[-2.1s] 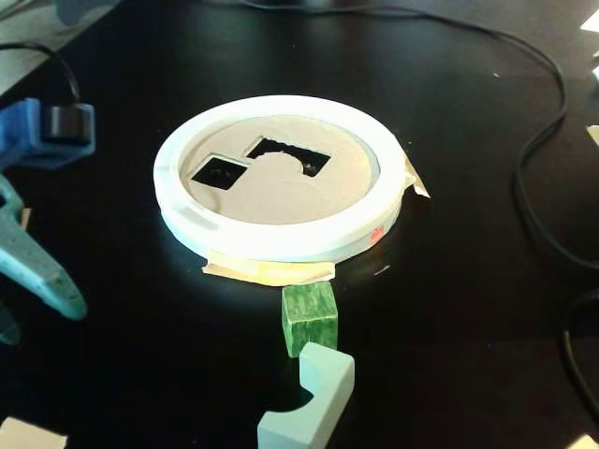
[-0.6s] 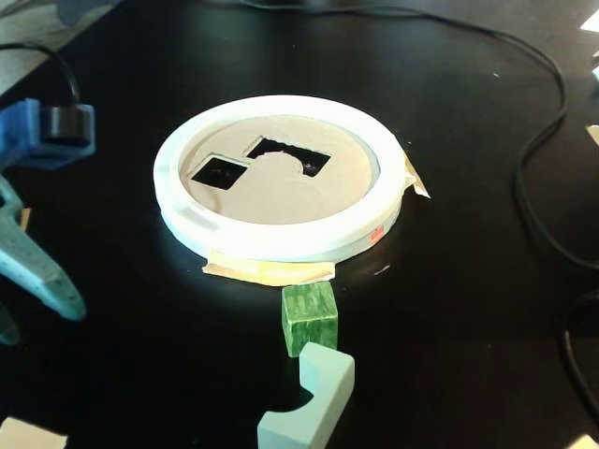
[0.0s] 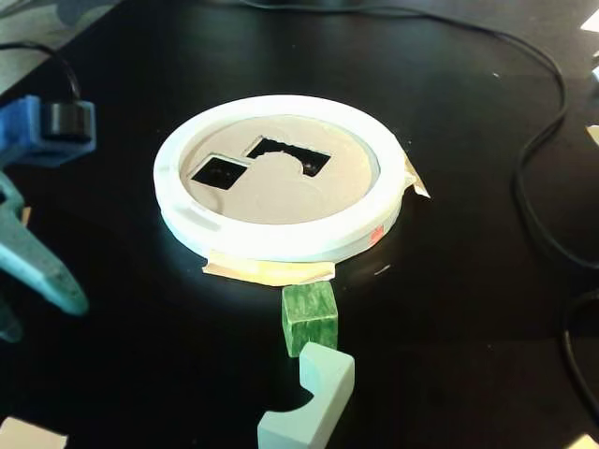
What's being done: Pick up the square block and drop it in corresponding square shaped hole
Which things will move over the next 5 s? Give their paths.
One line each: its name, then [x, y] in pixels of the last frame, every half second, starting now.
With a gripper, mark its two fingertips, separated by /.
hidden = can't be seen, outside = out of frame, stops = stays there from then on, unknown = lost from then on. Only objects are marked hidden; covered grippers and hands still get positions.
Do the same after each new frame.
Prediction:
green cube block: [310, 319] [310, 319] [310, 319] [310, 319] [310, 319] [310, 319] [308, 319] [292, 319] [268, 318] [261, 243] [258, 118]
gripper: [33, 348]/[96, 332] [102, 207]/[158, 132] [234, 172]/[329, 98] [267, 266]/[369, 233] [261, 290]/[363, 275] [251, 312]/[335, 305] [247, 319]/[325, 313] [244, 325]/[302, 322] [243, 324]/[278, 322] [216, 273]/[253, 272] [240, 112]/[273, 106]

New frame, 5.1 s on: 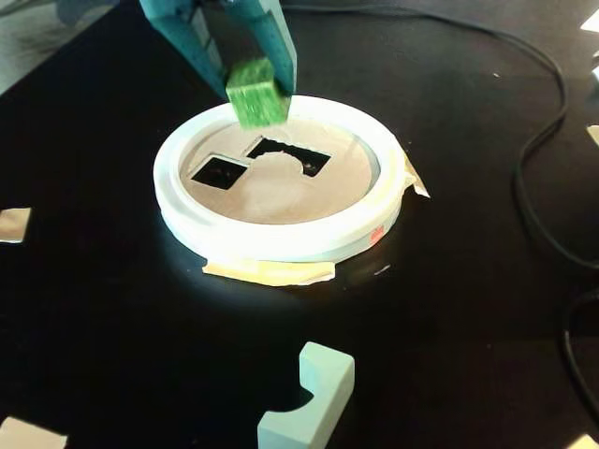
green cube block: [257, 94] [205, 123] [192, 144] [218, 143] [224, 155] [227, 153] [226, 156] [221, 165] stops
gripper: [238, 98]/[271, 93] [179, 122]/[209, 126] [165, 145]/[194, 150] [196, 147]/[224, 149] [208, 159]/[236, 161] [213, 156]/[244, 158] [208, 149]/[288, 151] [160, 113]/[244, 120] [198, 129]/[279, 133] [202, 142]/[282, 148] [208, 164]/[287, 171]

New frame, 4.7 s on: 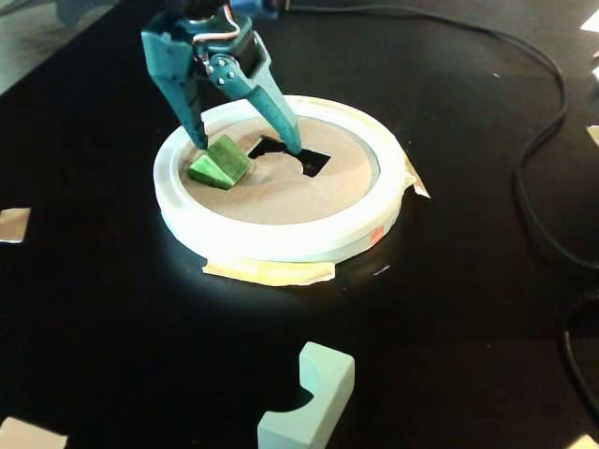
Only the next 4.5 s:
gripper: [210, 151]/[289, 157] [211, 168]/[291, 174] [221, 179]/[300, 181] [216, 175]/[296, 180] [176, 119]/[265, 126] [73, 206]/[141, 198] [71, 311]/[130, 278] [58, 345]/[117, 324] [58, 345]/[117, 324] unknown

